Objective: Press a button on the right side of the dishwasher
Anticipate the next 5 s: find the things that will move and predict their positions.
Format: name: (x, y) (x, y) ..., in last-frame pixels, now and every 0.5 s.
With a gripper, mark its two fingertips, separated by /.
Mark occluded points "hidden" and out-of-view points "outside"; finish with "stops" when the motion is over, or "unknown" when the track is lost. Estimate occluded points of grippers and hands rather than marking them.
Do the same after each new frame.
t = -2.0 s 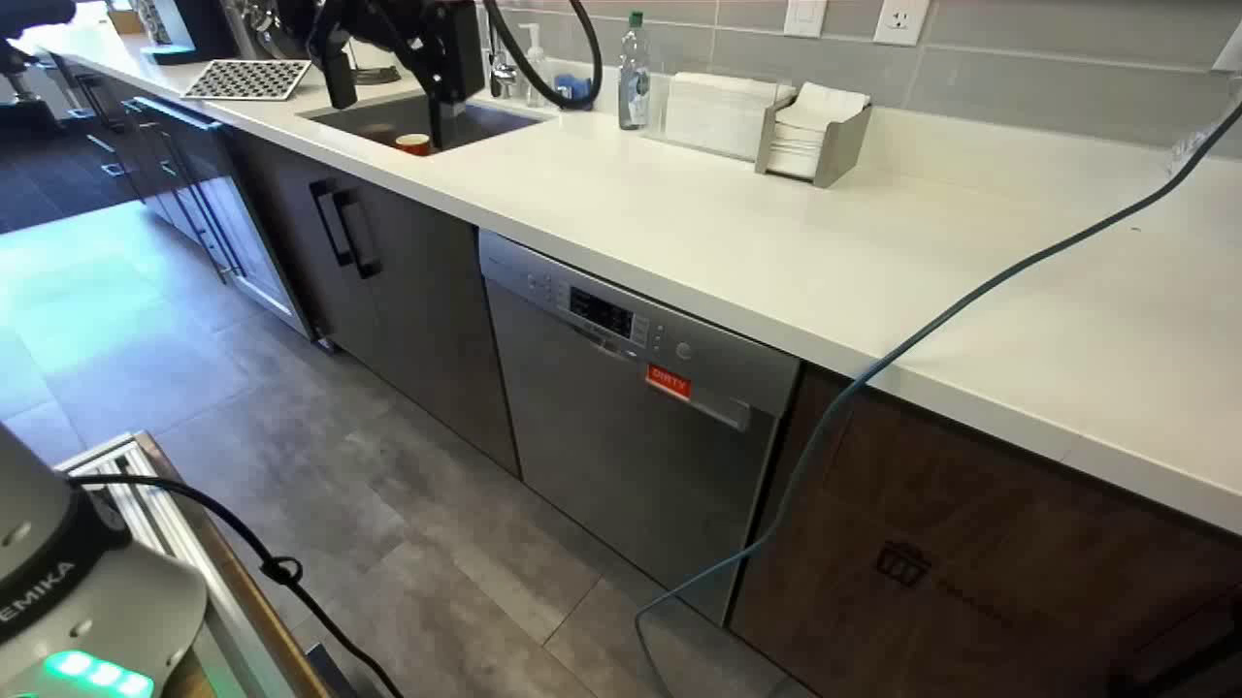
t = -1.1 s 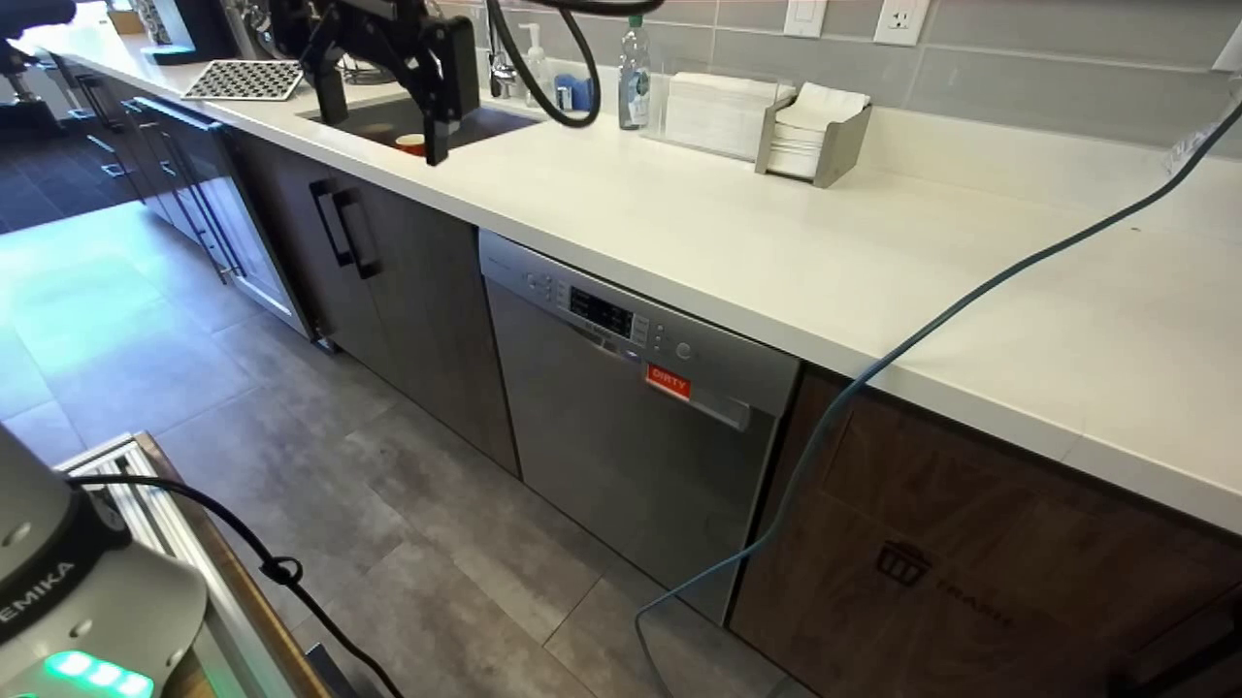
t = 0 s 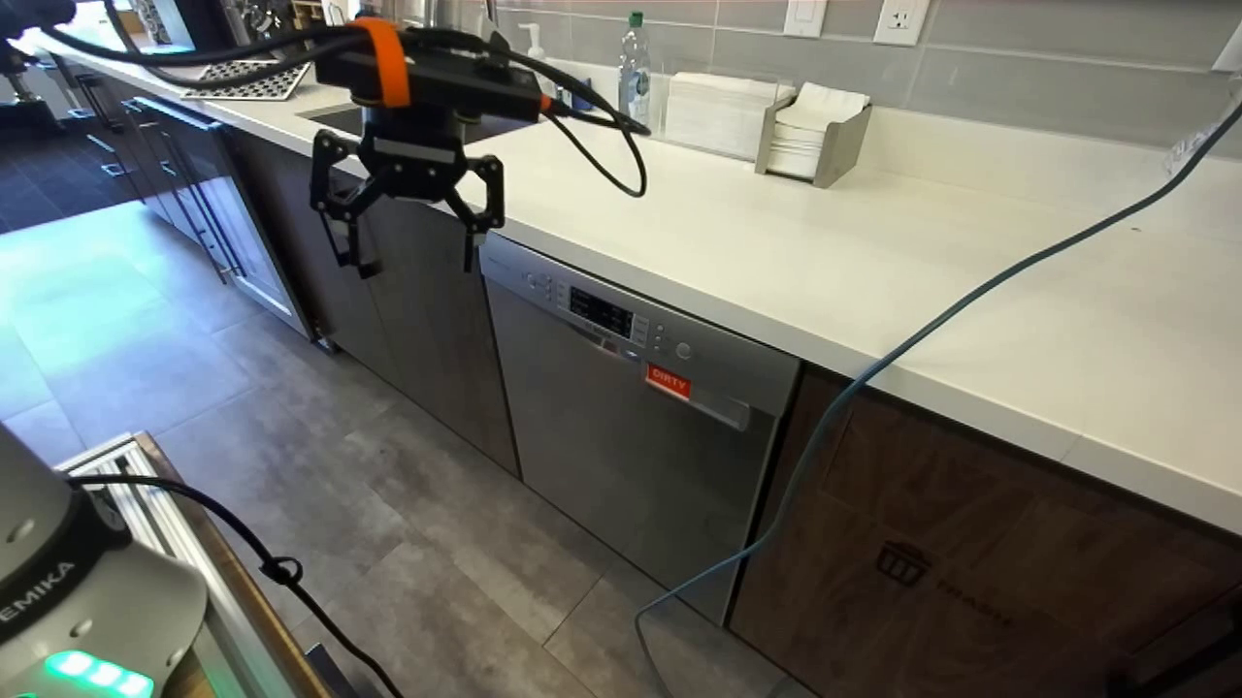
gripper: (467, 269)/(366, 264) (472, 279)/(373, 275) (482, 288)/(397, 299) (504, 304)/(433, 329) (534, 310)/(471, 343) (542, 319)/(480, 352) (538, 311)/(478, 345) (553, 319)/(507, 351) (569, 328)/(553, 339) (582, 335)/(582, 336) (592, 348)/(592, 349)

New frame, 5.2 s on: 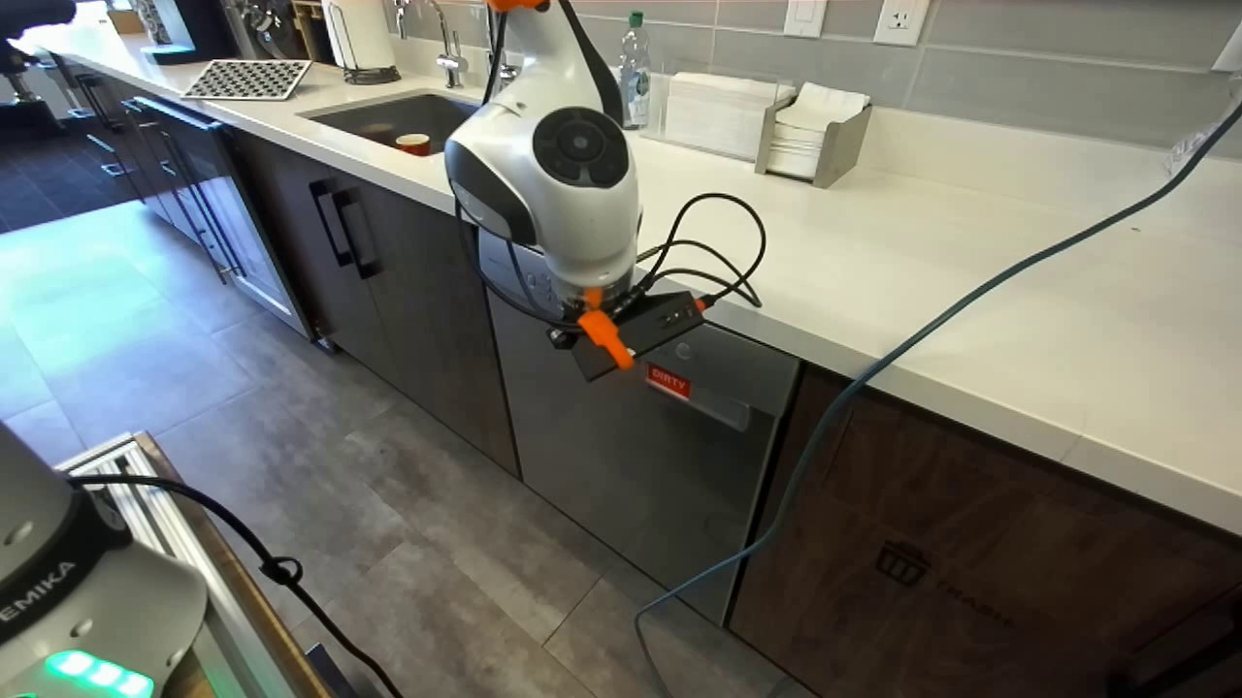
gripper: (601, 347)/(600, 347) (616, 346)/(615, 346) (627, 347)/(627, 347) (633, 349)/(632, 349) (638, 349)/(637, 349) (638, 349)/(638, 349) (639, 348)/(638, 348) (641, 346)/(640, 346) (641, 354)/(640, 354) (644, 374)/(629, 379) (636, 379)/(590, 399)

